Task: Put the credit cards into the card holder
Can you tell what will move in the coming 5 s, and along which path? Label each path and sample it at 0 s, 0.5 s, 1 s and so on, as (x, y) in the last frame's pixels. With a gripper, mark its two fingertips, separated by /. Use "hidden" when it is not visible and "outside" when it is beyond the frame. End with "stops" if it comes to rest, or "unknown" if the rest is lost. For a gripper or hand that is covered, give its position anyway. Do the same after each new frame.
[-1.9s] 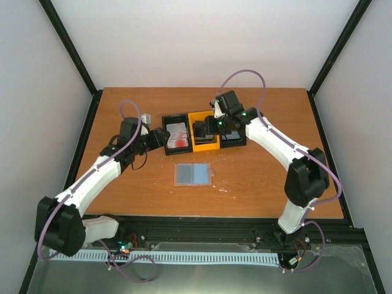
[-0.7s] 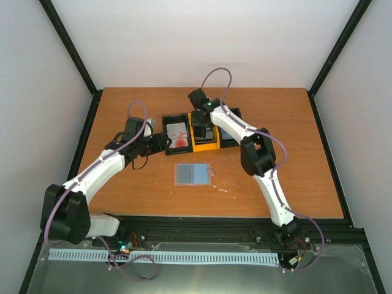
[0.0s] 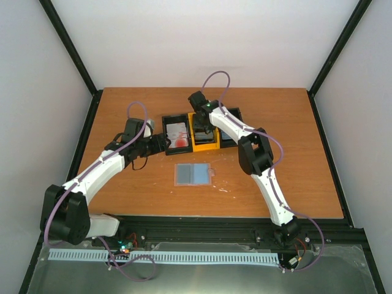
black credit card: (200, 128) (200, 128) (200, 127) (200, 127) (200, 127) (200, 127) (199, 126) (201, 124) (201, 119) (196, 109) (191, 108)
robot's left gripper: (157, 146)/(170, 142) (156, 146)/(169, 142) (155, 147)/(169, 143) (155, 147)/(168, 144) (154, 147)/(167, 144) (153, 148)/(166, 145) (152, 149)/(166, 145) (151, 148)/(165, 144) (157, 133)/(174, 129) (167, 114)/(176, 109) (181, 112)/(183, 109)
robot's right gripper: (197, 127)/(208, 127) (196, 125)/(208, 126) (200, 126)/(210, 130) (201, 127)/(209, 132) (199, 129)/(206, 133) (200, 127)/(205, 130) (203, 126)/(203, 127) (206, 121)/(206, 122) (210, 115)/(210, 115) (205, 102)/(205, 103) (202, 106)/(202, 106)

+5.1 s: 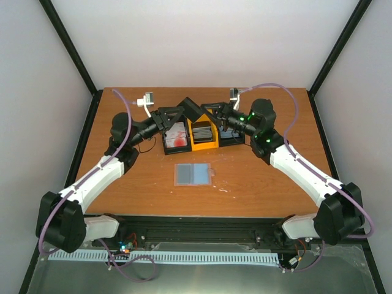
black credit card: (190, 109) (191, 122) (192, 135) (192, 144) (198, 157) (199, 168) (194, 170) (196, 171) (194, 173) stops
robot's left gripper: (182, 111)/(183, 108) (185, 111)/(185, 110) (189, 130)/(189, 130) (190, 137)/(190, 137) (175, 143)/(187, 143) (169, 170)/(180, 166) (174, 174)/(180, 172) (172, 176)/(178, 173) (174, 178)/(175, 177) stops
robot's right gripper: (201, 106)/(201, 106) (199, 113)/(202, 118) (199, 139)/(201, 136) (195, 142)/(195, 142) (200, 150)/(200, 150) (202, 167)/(203, 167) (195, 168)/(195, 168) (199, 170)/(199, 170) (195, 171)/(195, 171) (195, 172)/(195, 172) (191, 173)/(192, 173)

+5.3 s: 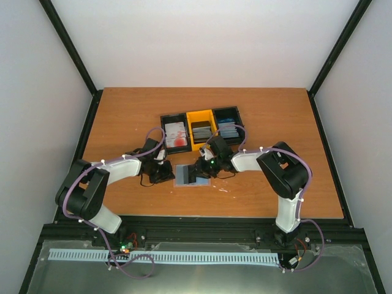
black credit card: (190, 174) (191, 174) (190, 174) (187, 174) (183, 175) stops
robot's left gripper: (173, 178)/(174, 177) (172, 178)/(174, 176) (174, 177)/(175, 176) (174, 178)/(175, 177) (174, 178)/(175, 177) (173, 177)/(175, 177) (166, 156)/(176, 155) (168, 127)/(184, 134) (178, 119)/(188, 129) (179, 121)/(187, 130) (174, 126)/(179, 133)
robot's right gripper: (189, 174)/(192, 175) (193, 171)/(200, 173) (194, 173)/(197, 173) (193, 173)/(193, 173) (186, 174)/(186, 174) (184, 174)/(187, 174) (202, 150)/(207, 151) (221, 149)/(227, 151) (229, 150)/(235, 151) (227, 149)/(232, 150) (221, 149)/(226, 150)

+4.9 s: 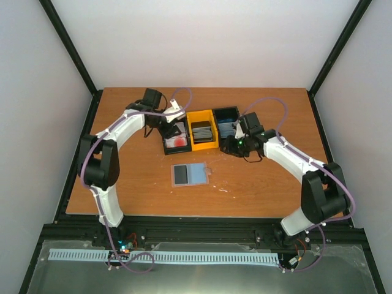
robot's left gripper: (174, 124)/(180, 133) (180, 133)/(182, 137) (179, 139)/(182, 143) stops

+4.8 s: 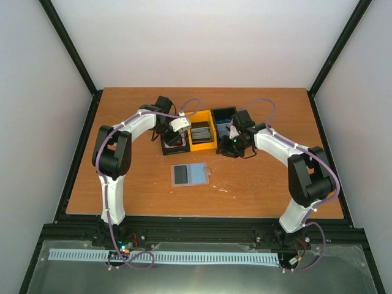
robot's left gripper: (176, 138)/(180, 144) (178, 141)/(180, 145) (180, 144)/(181, 147) (176, 134)/(181, 140) (151, 122)/(162, 123) (156, 137)/(163, 133) (160, 140)/(164, 138) (161, 136)/(163, 135) (160, 134)/(162, 133) (154, 130)/(158, 127) (158, 156)/(165, 154)
robot's right gripper: (217, 152)/(222, 154) (217, 153)/(222, 154) (217, 152)/(221, 154) (213, 145)/(218, 146) (194, 128)/(200, 126) (171, 132)/(175, 127) (174, 148)/(177, 141) (172, 151)/(175, 140) (172, 147)/(175, 136) (167, 132)/(175, 122) (192, 158)/(203, 155)

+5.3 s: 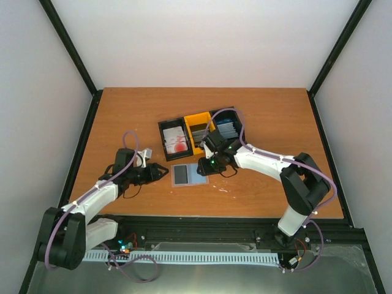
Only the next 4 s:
robot's left gripper: (162, 173)/(168, 170) (168, 176)/(171, 174) (170, 175)/(172, 174) (170, 176)/(172, 175) (170, 177)/(172, 176) (170, 177)/(172, 176) (166, 171)/(170, 169) (170, 129)/(176, 131) (175, 129)/(178, 134)
robot's right gripper: (198, 172)/(205, 171) (197, 173)/(203, 172) (202, 170)/(206, 169) (198, 173)/(200, 172) (186, 176)/(191, 175) (178, 176)/(183, 175) (192, 169)/(199, 168) (205, 153)/(213, 153) (210, 158)/(218, 158)

